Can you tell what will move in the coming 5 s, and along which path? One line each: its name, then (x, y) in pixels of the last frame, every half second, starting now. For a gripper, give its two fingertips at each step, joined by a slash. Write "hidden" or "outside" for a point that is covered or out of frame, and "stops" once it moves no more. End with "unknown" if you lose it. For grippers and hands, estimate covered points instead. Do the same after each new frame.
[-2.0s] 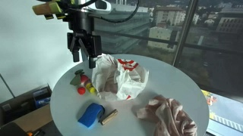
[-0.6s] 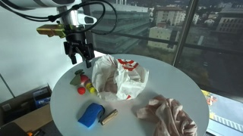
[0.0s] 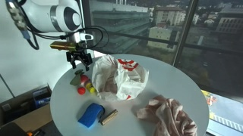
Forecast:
red plush radish with green leaves: (80, 79) (81, 79) (81, 79) (81, 80) (79, 65) (84, 61) (95, 67) (106, 74) (108, 73) (107, 75) (107, 79)
gripper: (88, 70)/(76, 69) (86, 75)/(73, 72) (85, 81)/(74, 79) (84, 81)/(79, 81) (81, 66)/(79, 65) (88, 59)/(85, 59) (100, 76)/(97, 76) (111, 77)/(109, 77) (111, 71)/(110, 70) (113, 76)/(110, 75) (114, 74)/(106, 70)

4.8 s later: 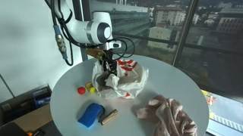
gripper: (112, 75)/(106, 72) (118, 77)/(108, 73) (120, 82)/(110, 81) (122, 84)/(118, 84) (127, 78)/(127, 78) (134, 67)/(134, 67) (131, 67)/(126, 71) (136, 65)/(129, 70) (135, 72)/(129, 71) (136, 71)/(130, 65) (136, 74)/(130, 68)

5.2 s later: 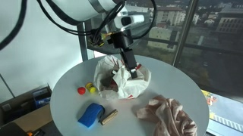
pale pink cloth: (169, 117) (169, 117) (169, 117) (169, 118) (173, 120) (174, 120) (178, 102) (167, 70) (141, 42) (104, 46) (108, 60)
gripper: (136, 77)/(130, 71) (149, 99)/(146, 88) (164, 116)/(166, 103) (164, 123)/(170, 111) (170, 125)/(174, 117) (172, 121)/(173, 118) (176, 95)/(177, 93) (176, 54)/(177, 52) (137, 25)/(137, 23) (103, 33)/(103, 31) (104, 48)/(104, 46)

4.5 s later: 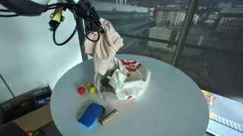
pale pink cloth: (104, 45) (108, 59) (112, 73) (114, 73) (115, 73) (117, 77) stops
gripper: (104, 32)/(104, 30) (103, 46)/(103, 45) (113, 59)/(113, 57) (113, 57)/(113, 55) (116, 64)/(115, 63) (119, 76)/(118, 74) (119, 83)/(118, 75) (105, 88)/(104, 77) (103, 81)/(100, 72) (93, 81)/(89, 73) (89, 82)/(84, 75)

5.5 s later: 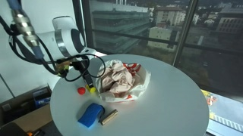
small yellow tub: (90, 88) (90, 88) (91, 88) (94, 84) (100, 80) (106, 84) (109, 85) (112, 88) (115, 88) stops
gripper: (91, 87)/(87, 79) (92, 88)/(87, 81) (93, 91)/(90, 86) (95, 90)/(93, 85) (100, 84)/(98, 79) (108, 87)/(106, 82) (110, 88)/(108, 83) (114, 93)/(112, 88) (121, 95)/(117, 88) (123, 91)/(118, 83) (118, 88)/(113, 80)

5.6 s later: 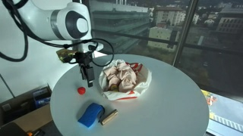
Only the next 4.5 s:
red toy strawberry: (81, 91) (81, 91) (82, 91) (83, 91) (86, 91) (86, 91) (89, 90) (99, 83) (116, 72) (123, 74)
gripper: (91, 86)/(85, 80) (80, 88)/(75, 81) (83, 91)/(77, 84) (87, 95)/(81, 88) (87, 97)/(81, 90) (91, 94)/(85, 89) (92, 93)/(88, 90) (103, 85)/(99, 82) (122, 72)/(119, 69) (129, 75)/(126, 72)

